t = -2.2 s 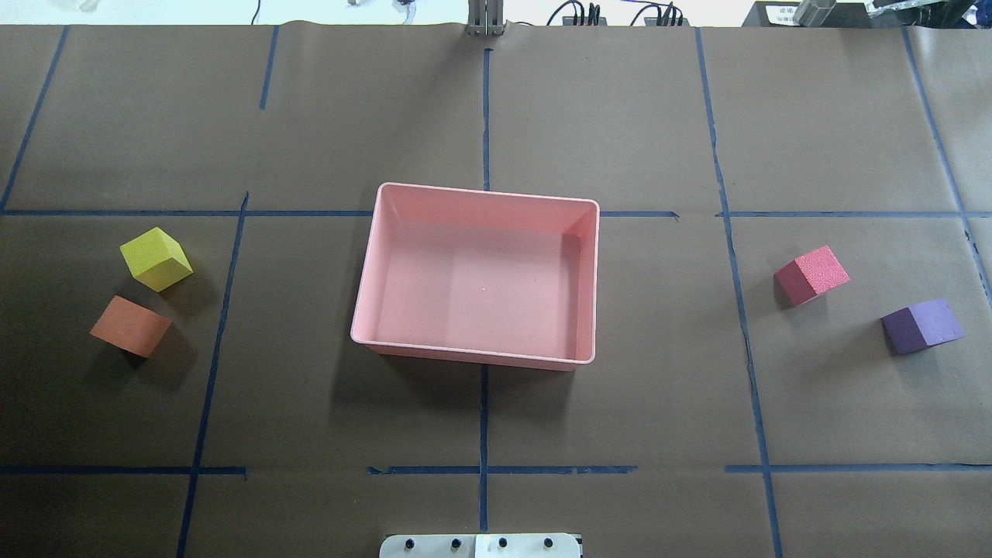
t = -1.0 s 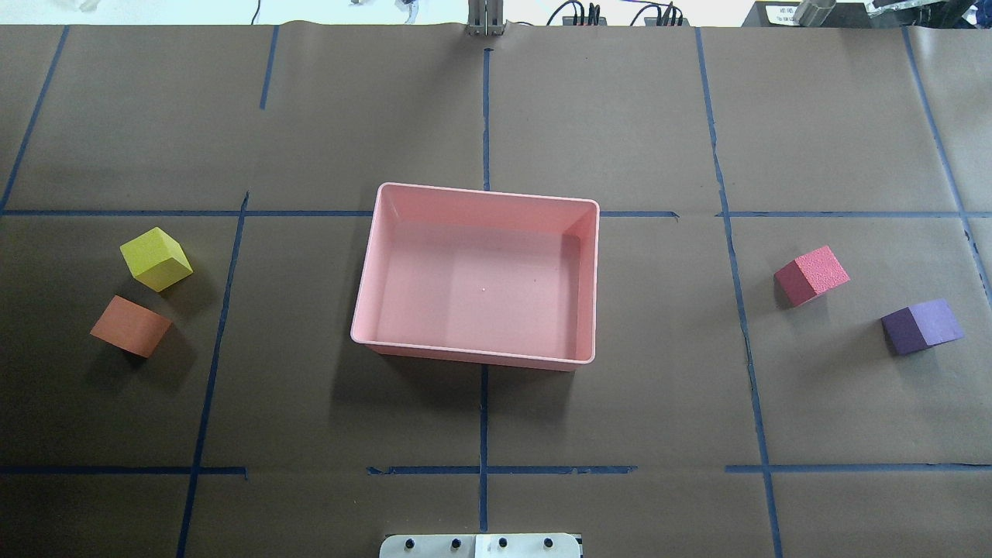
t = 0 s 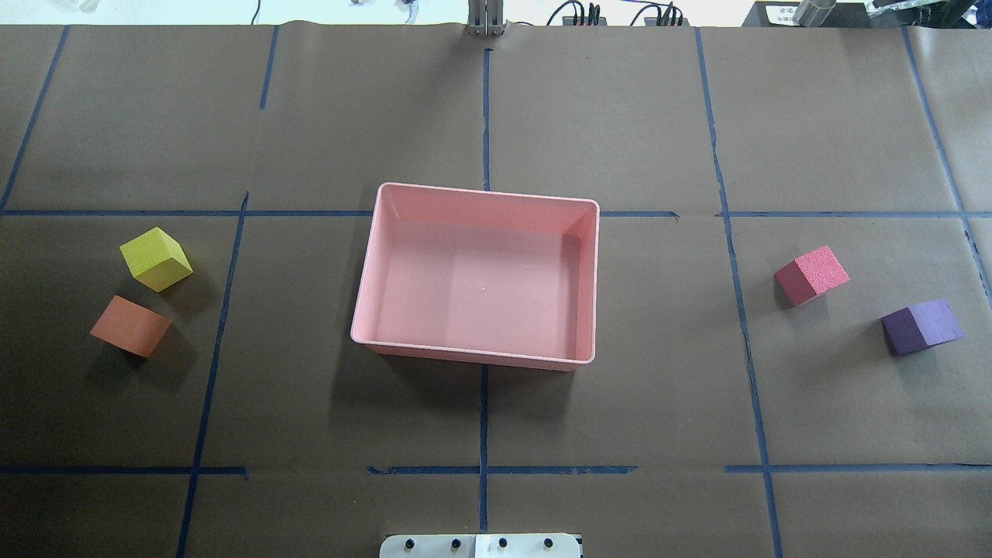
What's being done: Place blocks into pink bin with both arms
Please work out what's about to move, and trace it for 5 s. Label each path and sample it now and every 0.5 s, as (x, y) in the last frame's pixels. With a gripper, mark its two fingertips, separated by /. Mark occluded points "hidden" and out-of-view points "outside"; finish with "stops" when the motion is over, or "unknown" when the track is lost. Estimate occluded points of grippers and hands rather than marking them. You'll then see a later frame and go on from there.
purple block: (921, 327) (921, 327) (921, 327) (921, 327) (921, 327) (920, 326) (903, 318) (804, 300) (614, 290) (498, 281) (469, 285)
robot's right gripper: outside outside (936, 316)/(990, 300) (906, 312)/(960, 298) (905, 321)/(960, 307) (896, 328)/(947, 313) (887, 316)/(922, 305) (778, 297)/(813, 289) (574, 278)/(615, 281) (479, 279)/(520, 287) (457, 299)/(516, 308)

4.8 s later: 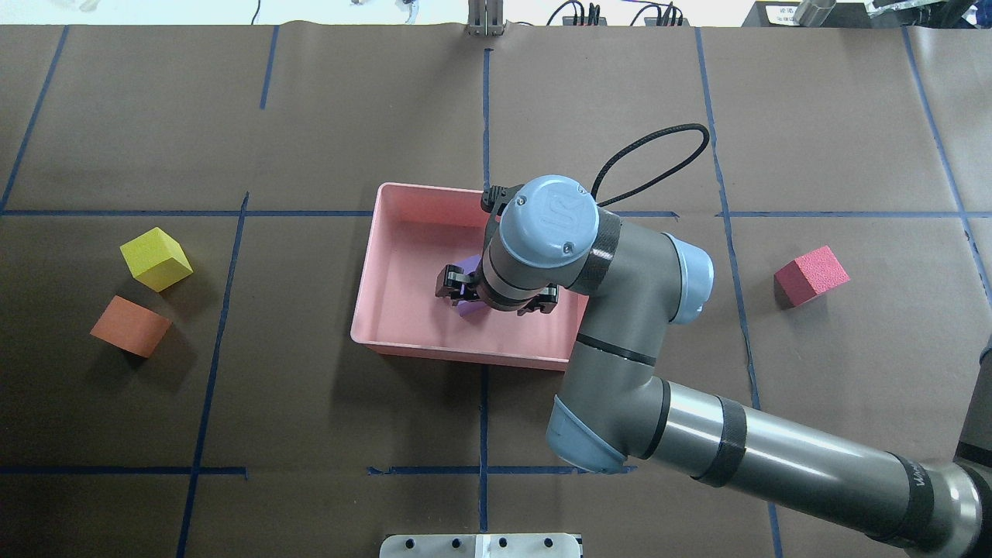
orange block: (132, 327) (132, 327) (132, 327) (132, 327) (135, 327) (164, 318) (275, 284) (374, 278) (413, 289) (416, 299) (418, 309)
robot's left gripper: outside outside (50, 289)/(103, 304) (93, 312)/(145, 330) (109, 325)/(158, 345) (143, 321)/(174, 334) (267, 273)/(301, 275) (371, 285)/(407, 282) (401, 296)/(437, 293) (399, 311)/(435, 310) (386, 313)/(441, 311)
robot's right gripper: (461, 297)/(516, 305) (481, 289)/(543, 299) (610, 271)/(674, 286) (721, 271)/(785, 279) (739, 272)/(803, 279) (774, 276)/(839, 279) (835, 272)/(900, 265) (868, 261)/(931, 247) (850, 253)/(904, 230) (816, 250)/(866, 228) (797, 265)/(845, 243)

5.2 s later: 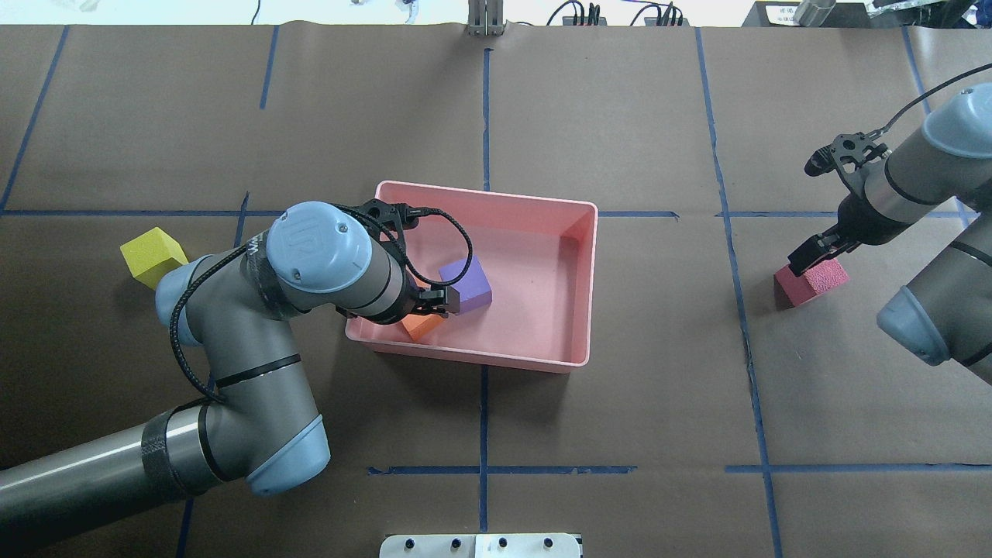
red block: (811, 276) (773, 264) (736, 252) (673, 252) (557, 286) (533, 313) (518, 315) stops
yellow block: (157, 259) (157, 259) (157, 259) (157, 259) (157, 259) (157, 259) (157, 259) (162, 257) (203, 244) (245, 230) (289, 217)
robot's left gripper: (385, 313)/(443, 311) (389, 293)/(450, 290) (357, 243)/(421, 236) (242, 223)/(303, 231) (149, 209)/(208, 226) (131, 214)/(189, 230) (108, 241)/(171, 231) (106, 256)/(165, 232) (117, 260)/(172, 234) (157, 263)/(196, 245) (274, 219)/(306, 199)
robot's right gripper: (796, 270)/(843, 248) (791, 285)/(837, 262) (779, 275)/(809, 260) (650, 245)/(685, 239) (532, 284)/(571, 283) (519, 313)/(556, 311) (501, 309)/(564, 306) (506, 297)/(572, 294) (509, 294)/(575, 292) (512, 290)/(578, 288) (547, 287)/(614, 286)

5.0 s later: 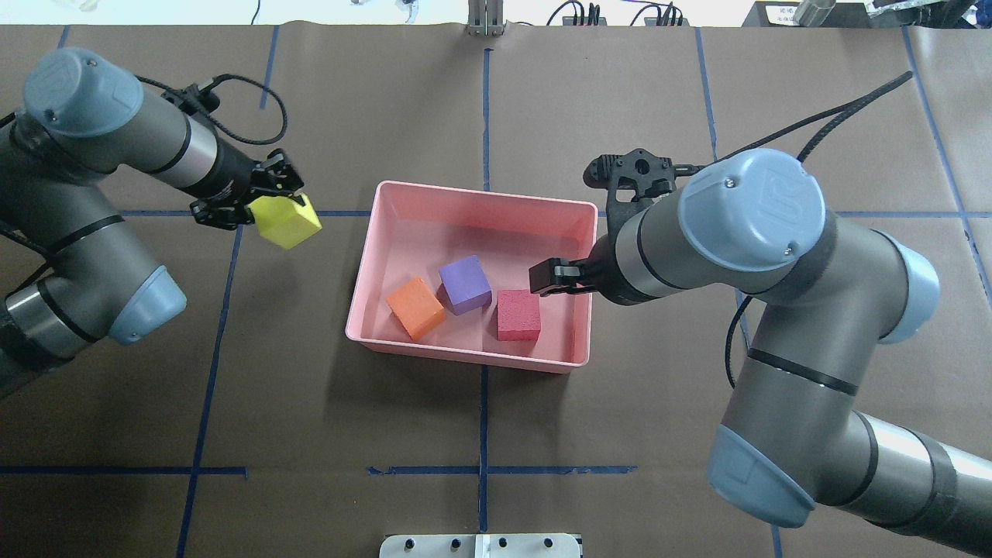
yellow block: (285, 217) (377, 223) (462, 231) (513, 240) (512, 247) (496, 241) stops
robot's left gripper: (269, 222)/(301, 202) (367, 200)/(399, 173) (449, 240)/(479, 218) (498, 238)/(528, 219) (495, 235)/(528, 217) (441, 233)/(493, 203) (344, 226)/(397, 197) (142, 225)/(196, 206) outside/(4, 228) outside outside
robot's right gripper: (545, 287)/(612, 286) (606, 285)/(673, 286) (637, 285)/(704, 288) (648, 287)/(715, 290) (652, 287)/(719, 291) (666, 281)/(733, 285) (734, 259)/(801, 258) (864, 235)/(931, 227) (988, 237)/outside outside outside

